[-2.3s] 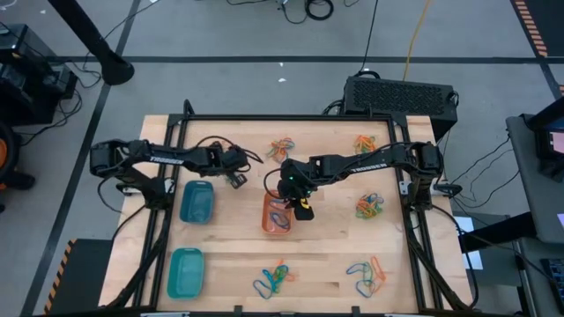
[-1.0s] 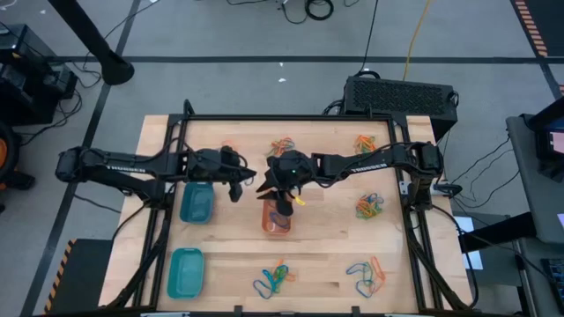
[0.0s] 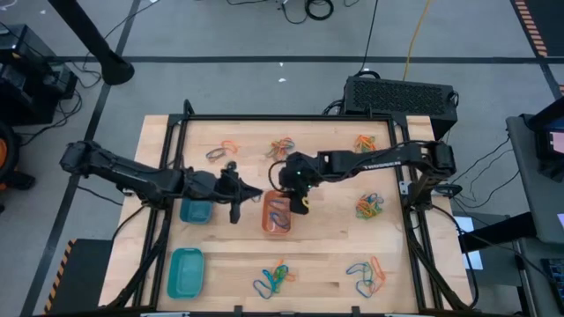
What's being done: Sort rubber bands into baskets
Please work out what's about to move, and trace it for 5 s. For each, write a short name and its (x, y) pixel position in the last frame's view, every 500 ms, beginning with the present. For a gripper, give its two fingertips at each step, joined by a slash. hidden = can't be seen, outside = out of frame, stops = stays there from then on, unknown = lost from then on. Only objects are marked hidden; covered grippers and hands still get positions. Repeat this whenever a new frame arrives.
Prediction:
blue rubber band: (256, 197) (270, 208) (277, 215) stops
blue rubber band: (269, 277) (269, 277) (269, 277) (269, 277) (269, 277) (269, 277) (269, 277) (269, 277) (270, 263) (271, 246) (276, 224)
blue rubber band: (272, 282) (272, 282) (272, 282) (272, 282) (272, 282) (272, 282) (272, 282) (272, 282) (276, 271) (280, 257) (282, 249)
robot's left gripper: (263, 192)/(263, 193) (277, 208)/(277, 208) (278, 205)/(278, 206) (277, 201)/(278, 208) (266, 235)/(264, 244) (262, 264)/(259, 273) (267, 270)/(263, 278) (266, 271)/(264, 276) (265, 274)/(265, 275) (263, 264)/(263, 264) (272, 216)/(272, 216)
robot's right gripper: (283, 198)/(283, 192) (304, 212)/(303, 206) (302, 203)/(301, 197) (301, 204)/(300, 197) (302, 210)/(302, 204) (300, 218)/(299, 212) (302, 233)/(300, 227) (304, 243)/(303, 236) (303, 244)/(302, 237) (304, 244)/(302, 237) (303, 235)/(302, 228)

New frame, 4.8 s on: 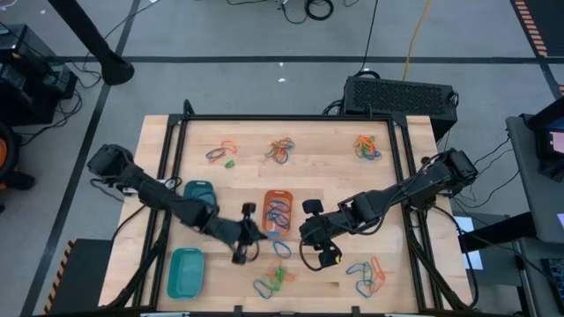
blue rubber band: (272, 235) (281, 207) stops
robot's left gripper: (269, 234)/(269, 234) (273, 206)/(273, 206) (276, 205)/(276, 207) (277, 203)/(277, 211) (276, 213)/(275, 222) stops
robot's right gripper: (304, 243)/(302, 237) (314, 212)/(314, 206) (357, 205)/(360, 199) (377, 199)/(381, 195) (378, 198)/(381, 193) (376, 198)/(379, 193) (376, 197)/(380, 193) (376, 197)/(378, 194) (370, 192)/(370, 191) stops

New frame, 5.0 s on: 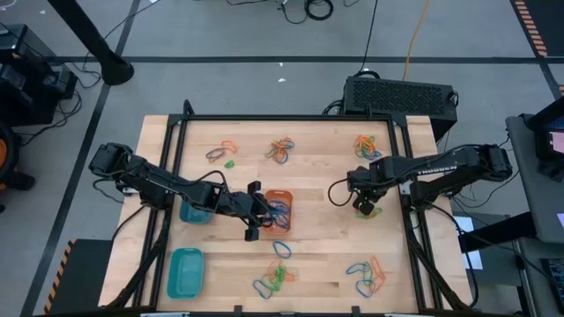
blue rubber band: hidden hidden (368, 194) (368, 194) (365, 193) (357, 192) (344, 194) (328, 197) (306, 202) (282, 208) (274, 210)
orange rubber band: hidden hidden (364, 203) (363, 202) (360, 201) (349, 201) (338, 202) (338, 202) hidden hidden hidden
robot's left gripper: (276, 210)/(275, 219) (276, 210)/(275, 219) (276, 210)/(276, 219) (276, 210)/(276, 219) (276, 210)/(275, 219) (274, 210)/(274, 219) (274, 210)/(273, 219) (282, 209)/(282, 218) (280, 204)/(280, 213) (276, 200)/(277, 208) (271, 199)/(272, 207)
robot's right gripper: (371, 195)/(372, 193) (363, 191)/(365, 188) (362, 183)/(364, 181) (359, 184)/(362, 182) (354, 182)/(354, 182) (347, 182)/(347, 182) (352, 188)/(352, 188) (330, 192)/(330, 192) (294, 199)/(294, 199) (280, 203)/(280, 203) (279, 204)/(279, 204)

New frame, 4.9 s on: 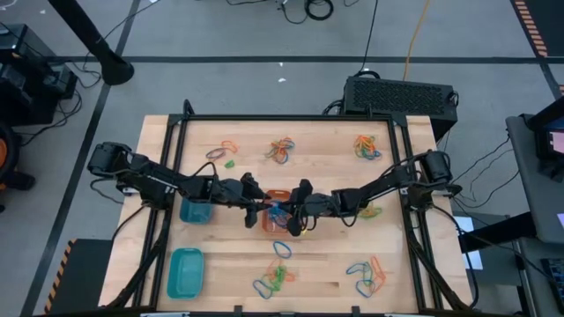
blue rubber band: (282, 249) (282, 249) (282, 249) (282, 249) (282, 249) (282, 249) (282, 249) (283, 248) (284, 245) (284, 220) (282, 208)
robot's left gripper: (271, 199)/(272, 206) (271, 199)/(272, 207) (274, 207)/(274, 215) (276, 236)/(274, 246) (263, 265)/(260, 275) (278, 252)/(274, 260) (280, 246)/(276, 254) (278, 250)/(277, 250) (286, 247)/(286, 247) (281, 214)/(281, 215) (278, 208)/(277, 208)
robot's right gripper: (278, 205)/(278, 205) (280, 208)/(281, 203) (302, 210)/(303, 204) (328, 222)/(329, 216) (325, 227)/(326, 221) stops

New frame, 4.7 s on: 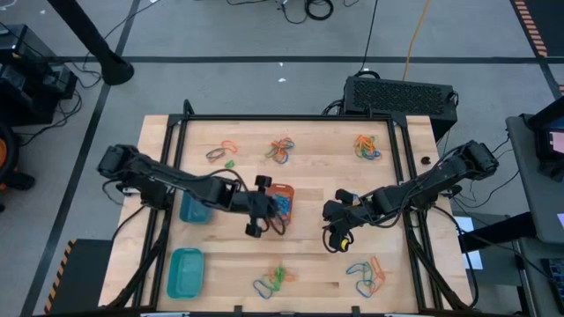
robot's left gripper: (277, 206)/(277, 206) (277, 206)/(277, 207) (277, 201)/(277, 207) (283, 142)/(283, 149) (283, 141)/(284, 146) (287, 144)/(288, 149) (283, 148)/(284, 153) (273, 153)/(272, 158) (273, 147)/(272, 153) (279, 156)/(277, 161) (278, 156)/(275, 161)
robot's right gripper: (323, 228)/(324, 221) (321, 228)/(322, 221) (319, 219)/(319, 212) (322, 188)/(323, 181) (325, 168)/(326, 161) (323, 163)/(325, 157) (323, 165)/(324, 159) (322, 165)/(324, 159) (323, 166)/(325, 160) (326, 170)/(328, 164) (325, 170)/(327, 164)

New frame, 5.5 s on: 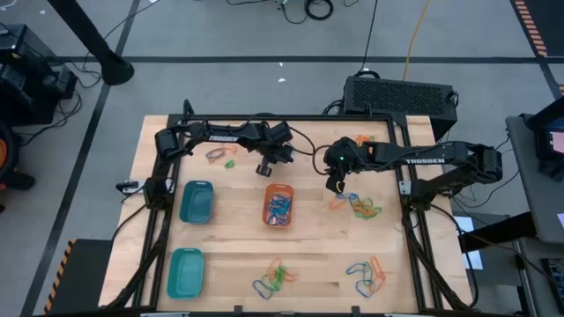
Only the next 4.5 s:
robot's left gripper: (278, 158)/(278, 159) (281, 153)/(281, 153) (281, 159)/(281, 160) (283, 158)/(282, 162) (278, 162)/(278, 162) (280, 195)/(280, 195) (279, 207)/(279, 207) (280, 203)/(278, 208) (279, 194)/(277, 201) (283, 197)/(281, 204)
robot's right gripper: (325, 170)/(327, 164) (325, 170)/(327, 164) (324, 174)/(326, 168) (324, 174)/(326, 168) (324, 174)/(326, 168) (325, 175)/(327, 169) (324, 181)/(326, 175) (330, 186)/(332, 180) (339, 198)/(341, 192) (348, 241)/(349, 234)

